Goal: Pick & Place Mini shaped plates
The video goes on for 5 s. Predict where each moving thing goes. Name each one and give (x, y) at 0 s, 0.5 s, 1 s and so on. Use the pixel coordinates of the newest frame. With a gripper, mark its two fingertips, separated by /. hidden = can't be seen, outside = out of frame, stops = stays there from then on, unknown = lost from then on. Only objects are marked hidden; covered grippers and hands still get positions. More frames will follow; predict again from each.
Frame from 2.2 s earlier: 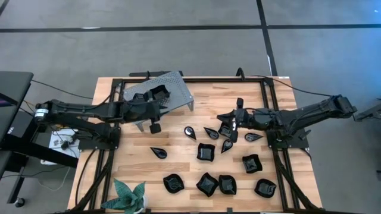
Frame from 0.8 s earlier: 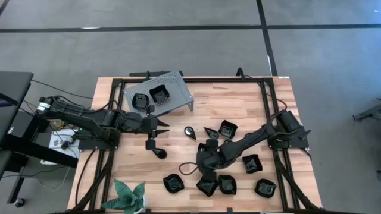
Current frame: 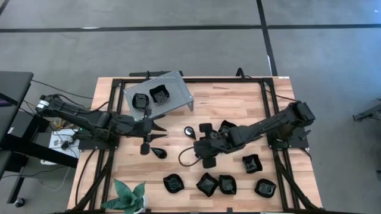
black square mini plate: (206, 152) (206, 152) (206, 152) (200, 150) (192, 147) (188, 146) (186, 144) (182, 131) (178, 117) (167, 99) (160, 91)
robot's left gripper: (166, 131)/(166, 135) (164, 136)/(163, 140) (165, 137)/(164, 141) (167, 150)/(166, 154) (181, 147)/(179, 154) (182, 147)/(180, 152) (181, 151)/(181, 151) (183, 141)/(183, 141) (180, 125)/(180, 125) (172, 106)/(172, 106) (162, 96)/(162, 97)
robot's right gripper: (196, 147)/(196, 147) (204, 163)/(203, 158) (204, 161)/(204, 158) (198, 163)/(198, 163) (189, 158)/(188, 157) (186, 157)/(186, 156) (186, 150)/(184, 146) (194, 150)/(192, 143) (207, 137)/(208, 130) (208, 140)/(208, 133) (208, 142)/(209, 135)

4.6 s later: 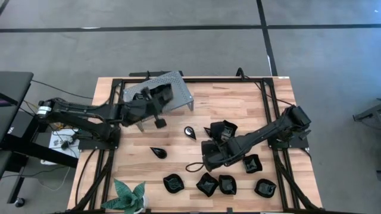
black square mini plate: (227, 129) (227, 129) (227, 129) (227, 129) (227, 129) (227, 129) (227, 129) (226, 130) (225, 131) (223, 133) (214, 138)
robot's left gripper: (169, 100)/(169, 100) (162, 97)/(162, 97) (161, 94)/(162, 94) (161, 93)/(162, 95) (168, 99)/(170, 104) (168, 114)/(169, 119) (170, 116)/(170, 121) (170, 116)/(170, 121) (170, 117)/(170, 121) (170, 117)/(170, 121) (176, 141)/(174, 146)
robot's right gripper: (208, 140)/(208, 133) (208, 142)/(209, 135) (207, 142)/(208, 136) (207, 142)/(208, 136) (207, 142)/(208, 136) (219, 138)/(220, 135) (224, 144)/(225, 141) (223, 137)/(224, 134) (223, 138)/(225, 136) (223, 140)/(224, 140) (202, 156)/(201, 155)

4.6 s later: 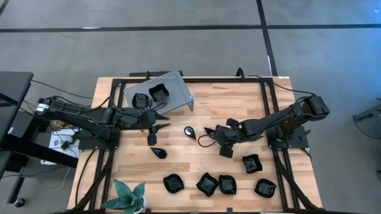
black square mini plate: (223, 133) (212, 139) (202, 144) (192, 150) (190, 148) (189, 146) (185, 137) (168, 99) (155, 84) (158, 88) (158, 90)
robot's left gripper: (170, 120)/(171, 125) (179, 143)/(177, 147) (186, 146)/(184, 151) (185, 150)/(184, 153) (184, 152)/(184, 152) (184, 152)/(184, 153) (185, 149)/(185, 149) (177, 110)/(177, 110) (158, 93)/(158, 93) (161, 91)/(161, 91) (157, 94)/(157, 94)
robot's right gripper: (220, 141)/(220, 140) (199, 158)/(199, 158) (194, 160)/(194, 160) (192, 158)/(192, 158) (191, 156)/(191, 155) (189, 153)/(187, 148) (205, 142)/(203, 137) (210, 143)/(208, 137) (211, 138)/(210, 132) stops

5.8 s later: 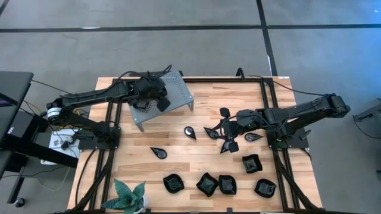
black square mini plate: (207, 184) (207, 184) (207, 184) (207, 184) (209, 183) (207, 175) (194, 147) (192, 141) stops
robot's left gripper: (163, 89)/(165, 92) (176, 116)/(176, 120) (176, 131)/(175, 135) (176, 131)/(176, 134) (177, 131)/(177, 134) (177, 141)/(176, 144) (180, 149)/(178, 154) (187, 147)/(184, 152) (187, 146)/(185, 150) stops
robot's right gripper: (211, 138)/(210, 132) (206, 141)/(205, 135) (205, 158)/(205, 153) (211, 180)/(213, 176) (211, 178)/(212, 175) (208, 169)/(208, 169) (194, 138)/(194, 138) (194, 134)/(194, 134) stops

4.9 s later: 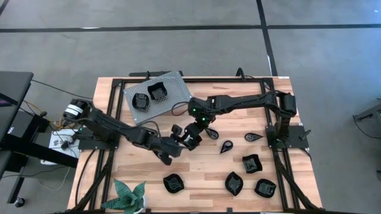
black square mini plate: (191, 139) (191, 140) (190, 141) (190, 141) (189, 141) (188, 140) (187, 140) (187, 140) (172, 114) (157, 87) (157, 88)
robot's left gripper: (186, 143)/(184, 147) (186, 144)/(184, 148) (185, 148)/(185, 148) (185, 148)/(185, 149) (185, 148)/(185, 149) (185, 148)/(185, 148) (185, 150)/(185, 150) (184, 147)/(184, 147) (168, 118)/(168, 118) (159, 95)/(159, 95) (158, 93)/(159, 94)
robot's right gripper: (193, 134)/(193, 134) (192, 135)/(192, 135) (191, 135)/(191, 135) (190, 134)/(190, 134) (189, 133)/(189, 132) (188, 132)/(188, 132) (187, 133)/(188, 129) (205, 126)/(207, 121) (208, 131)/(208, 124) (199, 119)/(200, 113) (199, 119)/(200, 113)

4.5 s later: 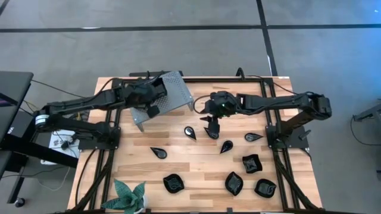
robot's left gripper: (159, 95)/(159, 95) (158, 93)/(159, 94) (163, 104)/(164, 108) (165, 120)/(165, 124) stops
robot's right gripper: (199, 119)/(200, 113) (199, 119)/(200, 113) (199, 129)/(199, 123) (195, 133)/(196, 128) (208, 155)/(208, 149) (212, 156)/(212, 150) (231, 165)/(235, 160) (242, 171)/(248, 169) (242, 169)/(247, 167) (245, 168)/(248, 166) (242, 166)/(242, 165)

